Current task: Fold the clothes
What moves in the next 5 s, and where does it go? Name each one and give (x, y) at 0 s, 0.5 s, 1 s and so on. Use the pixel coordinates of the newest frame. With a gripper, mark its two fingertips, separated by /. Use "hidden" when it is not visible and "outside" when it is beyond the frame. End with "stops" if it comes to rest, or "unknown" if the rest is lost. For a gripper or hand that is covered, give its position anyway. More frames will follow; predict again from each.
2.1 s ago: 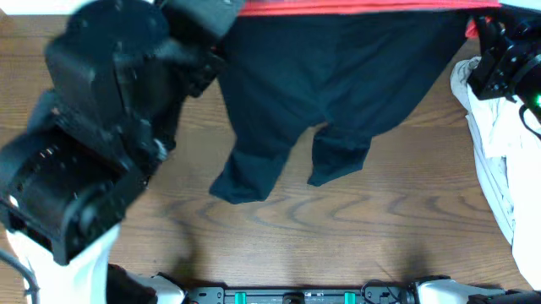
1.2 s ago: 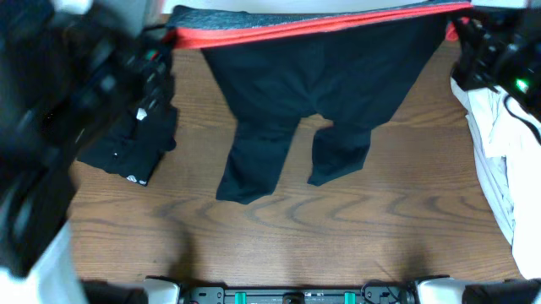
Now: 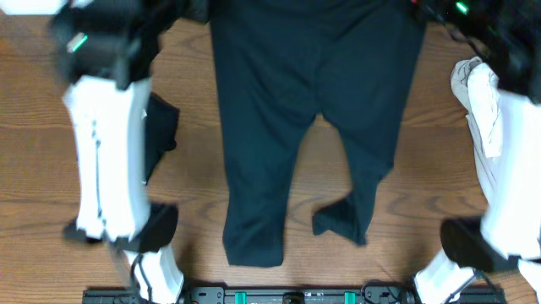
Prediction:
black leggings with red waistband: (309, 89) (306, 114) (306, 114) (306, 114) (306, 114) (306, 114) (306, 114) (306, 114) (307, 114) (307, 117) (306, 120)
robot's left gripper: outside outside (82, 48)/(151, 53) (147, 83)/(182, 85) (145, 166)/(183, 164) (187, 189)/(219, 185) (191, 181)/(223, 178) stops
robot's right gripper: outside outside (385, 52)/(427, 53) (364, 86)/(397, 85) (332, 115)/(369, 107) (340, 172)/(374, 169) (316, 211)/(352, 204) (322, 211)/(341, 210) (370, 197)/(370, 197) (370, 192)/(376, 191) (365, 149)/(390, 151)

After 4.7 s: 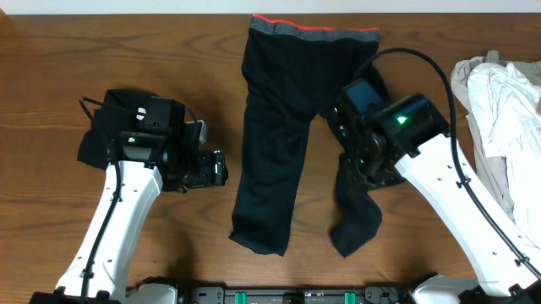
black leggings with red waistband: (307, 119) (306, 120) (306, 121) (306, 121) (306, 121) (306, 121) (306, 121) (307, 121) (310, 119) (315, 112) (319, 113)
robot's left gripper: (190, 179)/(225, 175) (190, 178)/(225, 174) (191, 178)/(226, 174) (206, 183)/(231, 180) (220, 180)/(245, 180) (220, 179)/(245, 180) (220, 177)/(245, 177) stops
robot's right gripper: (346, 180)/(376, 175) (363, 157)/(397, 162) (347, 151)/(379, 155) (343, 150)/(363, 153) (344, 182)/(368, 183) (351, 211)/(359, 211) (355, 172)/(370, 172) (360, 194)/(391, 198) (359, 221)/(367, 223) (400, 168)/(400, 168) (435, 167)/(437, 168)

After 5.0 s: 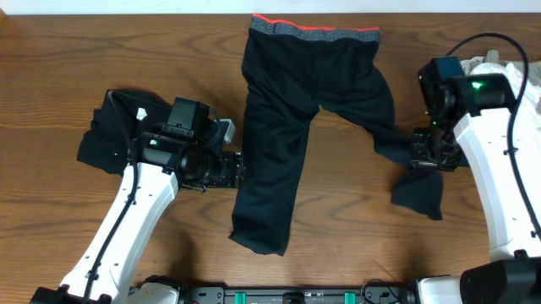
black leggings with red waistband: (319, 113) (320, 117) (320, 117) (320, 117) (325, 120) (335, 130) (340, 134) stops
robot's left gripper: (219, 174)/(247, 175) (218, 171)/(250, 171) (223, 159)/(249, 161) (237, 166)/(245, 167) (248, 178)/(260, 178) (327, 196)/(332, 195) (293, 164)/(309, 164) (258, 87)/(270, 90) (254, 105)/(263, 107) (211, 124)/(216, 123) (225, 96)/(248, 96)
robot's right gripper: (435, 167)/(437, 168) (415, 156)/(440, 162) (368, 125)/(368, 125) (364, 122)/(365, 122) (372, 113)/(373, 114) (372, 113)/(374, 114) (372, 113)/(375, 114) (372, 129)/(374, 130) (369, 135)/(371, 136) stops

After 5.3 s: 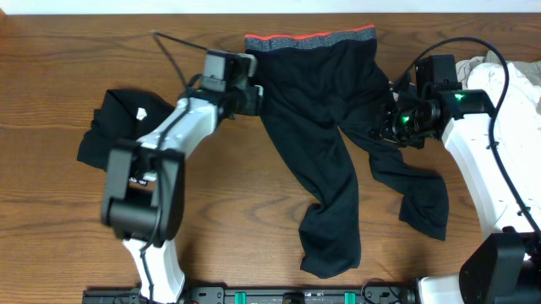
black leggings with red waistband: (340, 134) (340, 134) (320, 137) (295, 143) (295, 143) (283, 143) (254, 144) (252, 142) (251, 141) (251, 139) (256, 137)
robot's left gripper: (246, 93)/(266, 96) (253, 96)/(265, 99) (205, 115)/(206, 115) (170, 121)/(189, 119) (207, 84)/(221, 86) (223, 95)/(230, 96) (161, 101)/(167, 99) stops
robot's right gripper: (370, 134)/(372, 134) (365, 136)/(366, 136) (365, 136)/(367, 136) (363, 125)/(370, 126) (342, 133)/(342, 133) (355, 117)/(363, 118) (360, 140)/(371, 141) (365, 153)/(387, 155) (385, 164)/(385, 164) (433, 123)/(436, 123) (411, 118)/(435, 121)

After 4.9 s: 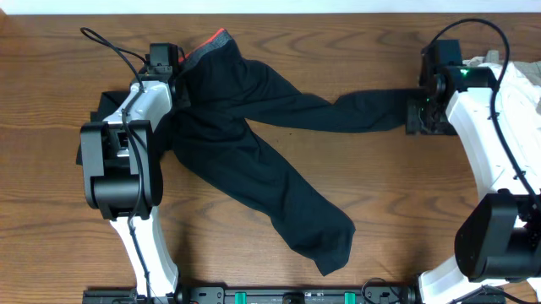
robot's left gripper: (160, 102)/(168, 101) (163, 103)/(173, 101) (171, 107)/(183, 105) (172, 108)/(184, 106) (175, 110)/(189, 107) stops
robot's right gripper: (412, 125)/(437, 127) (412, 111)/(435, 127) (414, 129)/(414, 129) (436, 136)/(446, 144) (392, 102)/(407, 116) (420, 130)/(420, 130) (409, 104)/(428, 120) (413, 126)/(413, 126) (427, 110)/(441, 122) (405, 97)/(420, 105) (423, 123)/(423, 123)

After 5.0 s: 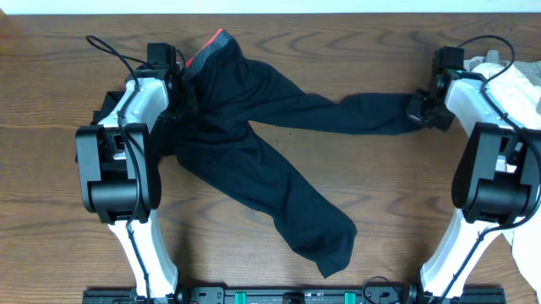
black leggings with red waistband: (258, 138) (259, 138) (261, 138) (265, 140) (267, 142) (267, 142) (266, 141) (258, 137) (232, 125) stops
robot's left gripper: (178, 113)/(191, 110) (178, 113)/(191, 110) (180, 113)/(193, 110) (182, 114)/(195, 110) (172, 96)/(193, 90) (199, 81)/(218, 80) (235, 74)/(243, 75) (216, 70)/(224, 70) (155, 69)/(170, 66) (144, 58)/(170, 53) (114, 38)/(149, 32)
robot's right gripper: (423, 123)/(423, 123) (444, 130)/(444, 130) (406, 116)/(406, 116) (445, 136)/(445, 136) (423, 116)/(427, 118) (379, 106)/(379, 106) (369, 123)/(369, 123) (364, 125)/(364, 125) (333, 144)/(335, 144) (328, 182)/(329, 181) (331, 184)/(331, 184)

